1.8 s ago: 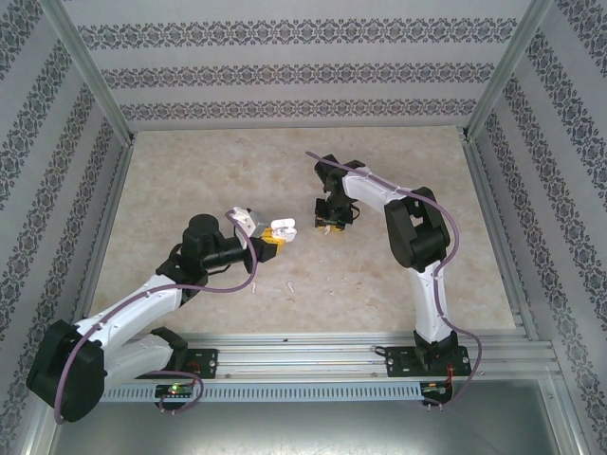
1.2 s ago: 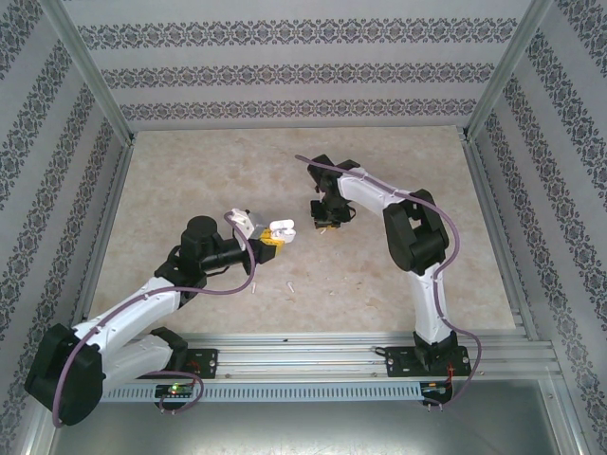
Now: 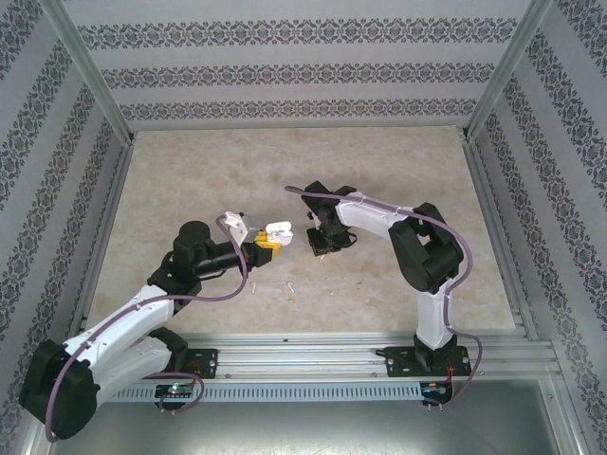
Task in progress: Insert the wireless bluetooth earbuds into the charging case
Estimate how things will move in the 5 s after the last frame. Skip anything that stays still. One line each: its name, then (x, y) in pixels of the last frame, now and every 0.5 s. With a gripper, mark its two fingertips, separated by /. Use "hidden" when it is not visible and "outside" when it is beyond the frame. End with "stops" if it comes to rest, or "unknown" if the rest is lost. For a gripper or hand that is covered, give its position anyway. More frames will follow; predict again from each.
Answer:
white rectangular charging case: (279, 233) (278, 235) (279, 238) (286, 238) (290, 235) (290, 233) (292, 233) (293, 234) (295, 233) stops
white earbud: (322, 255) (322, 256) (321, 253) hidden hidden hidden hidden hidden hidden (302, 233) hidden
robot's left gripper: (277, 240)/(279, 243) (276, 241)/(278, 245) (276, 246)/(278, 249) (284, 245)/(285, 248) (288, 241)/(289, 245) (289, 239)/(290, 242) (291, 239)/(292, 242) (292, 240)/(293, 244) (295, 237)/(295, 240) stops
robot's right gripper: (321, 253)/(325, 252) (319, 254)/(326, 253) (320, 245)/(324, 244) (320, 217)/(323, 215) (308, 222)/(311, 219) (301, 227)/(304, 224) (299, 229)/(302, 226) (296, 233)/(299, 229) (299, 230)/(303, 226) (303, 231)/(306, 228) (308, 234)/(311, 231)

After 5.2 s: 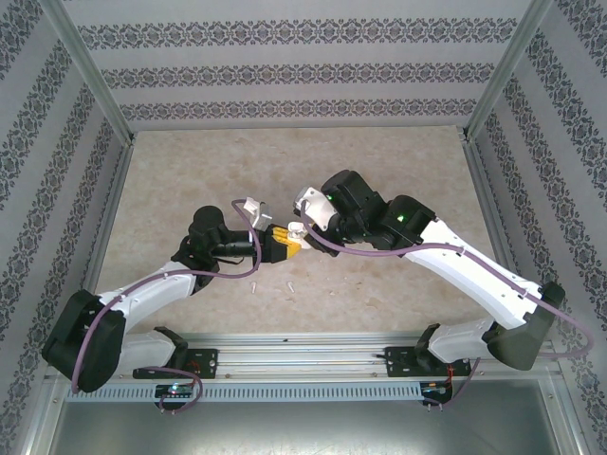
white rectangular charging case: (299, 235) (300, 232) (302, 229) (303, 228) (304, 224) (304, 219) (300, 222) (291, 220) (285, 218) stops
robot's left gripper: (298, 240)/(299, 243) (299, 239)/(300, 242) (299, 235)/(300, 239) (301, 234)/(301, 237) (302, 231)/(303, 233) (303, 222)/(304, 224) (297, 225)/(299, 227) (286, 224)/(288, 224) (276, 221)/(286, 220) (247, 215)/(265, 218) (238, 248)/(257, 253)
robot's right gripper: (309, 236)/(312, 231) (305, 245)/(313, 234) (309, 236)/(324, 220) (308, 212)/(322, 215) (294, 211)/(303, 216) (310, 217)/(321, 216) (324, 213)/(337, 214) (322, 244)/(337, 248) (315, 245)/(330, 250) (303, 246)/(318, 250) (288, 241)/(304, 245)

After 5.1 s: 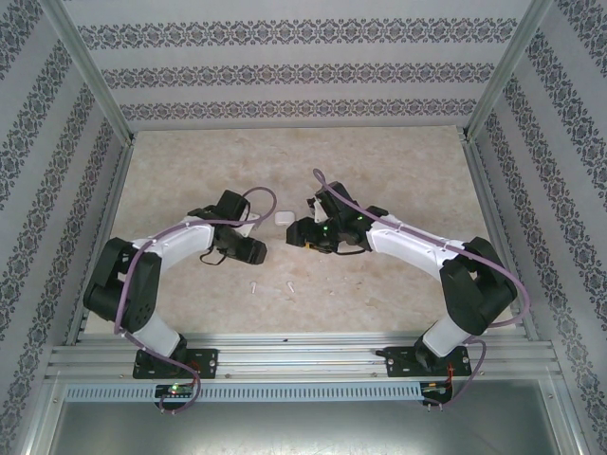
white rounded charging case: hidden hidden hidden hidden hidden (272, 244) (277, 242) (282, 241) (287, 235) (285, 222) (282, 222)
robot's left gripper: (242, 251)/(260, 257) (245, 254)/(261, 260) (245, 254)/(258, 259) (246, 250)/(263, 257) (250, 249)/(263, 255) (257, 249)/(266, 254) (277, 241)/(283, 247) (281, 241)/(287, 247) (271, 227)/(281, 238) (275, 219)/(276, 228) (280, 218)/(278, 225)
robot's right gripper: (288, 241)/(303, 245) (291, 247)/(307, 251) (290, 245)/(306, 250) (290, 245)/(305, 250) (290, 246)/(305, 252) (295, 242)/(309, 249) (289, 239)/(301, 245) (282, 240)/(288, 243) (288, 234)/(292, 235) (284, 224)/(287, 222) (283, 224)/(286, 222)

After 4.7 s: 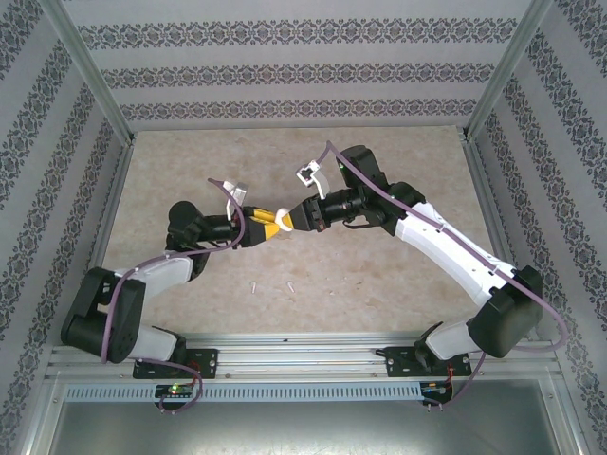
white rounded charging case: (284, 220) (282, 223) (281, 222) (280, 222) (280, 223) (278, 219) (277, 213) (273, 212) (272, 217) (269, 219) (267, 220)
robot's left gripper: (279, 220)/(278, 226) (280, 217)/(277, 224) (280, 218)/(277, 224) (280, 217)/(277, 224) (280, 216)/(276, 224) (279, 215)/(276, 222) (275, 213)/(274, 216) (269, 215)/(270, 218) (268, 217)/(270, 221) (266, 218)/(267, 222) (264, 222)/(265, 227)
robot's right gripper: (284, 222)/(287, 220) (282, 225)/(284, 223) (280, 224)/(282, 223) (280, 224)/(282, 222) (280, 224)/(282, 223) (277, 221)/(279, 219) (277, 215)/(279, 213) (278, 202)/(283, 200) (283, 208)/(292, 207) (272, 227)/(284, 226) (268, 210)/(279, 209)

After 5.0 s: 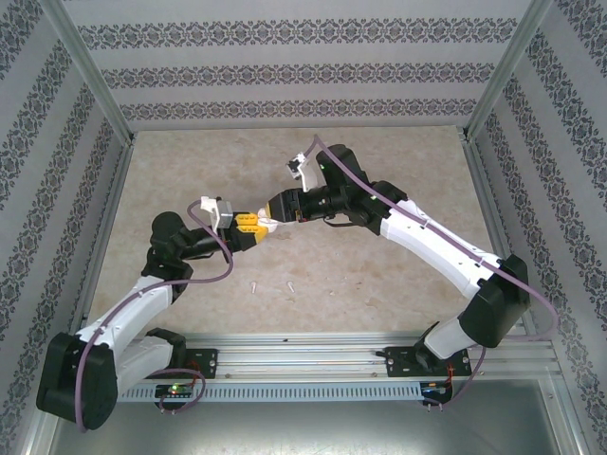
white rounded charging case: (267, 220) (265, 219) (245, 213) (230, 211) (228, 213) (230, 215) (236, 216) (243, 216) (250, 219) (254, 220) (256, 219)
white earbud: (253, 287) (253, 287) (253, 287) (253, 287) (253, 287) (253, 287) hidden hidden (249, 219) stops
robot's left gripper: (264, 222)/(265, 227) (261, 221)/(263, 226) (243, 215)/(246, 217) (226, 214)/(230, 216) (226, 218)/(229, 220) (227, 219)/(231, 221) (230, 220)/(234, 222) (241, 219)/(243, 222) (251, 223)/(253, 227) stops
robot's right gripper: (268, 210)/(279, 209) (272, 211)/(284, 212) (275, 246)/(287, 249) (254, 276)/(266, 277) (249, 284)/(261, 285) (249, 287)/(257, 287) (258, 286)/(260, 286) (277, 244)/(277, 244) (260, 221)/(260, 221) (251, 217)/(251, 217) (254, 218)/(254, 218)

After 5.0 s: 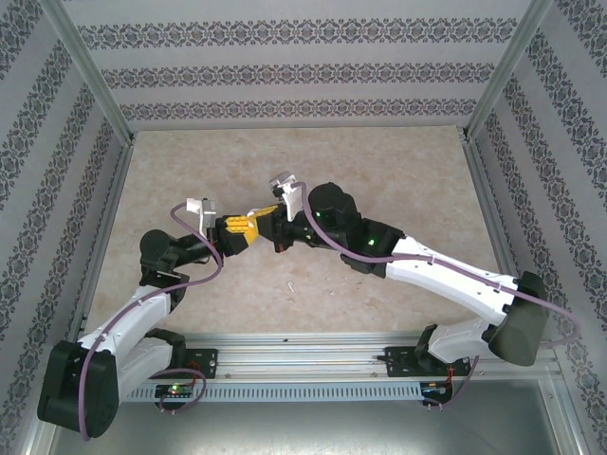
robot's right gripper: (254, 218)/(254, 218) (259, 218)/(259, 217) (257, 205)/(258, 204) (257, 212)/(258, 211) (259, 215)/(259, 215) (263, 219)/(267, 215) (264, 216)/(273, 210) (286, 225)/(296, 221) (292, 261)/(303, 260) (281, 276)/(292, 274) (285, 282)/(298, 278)

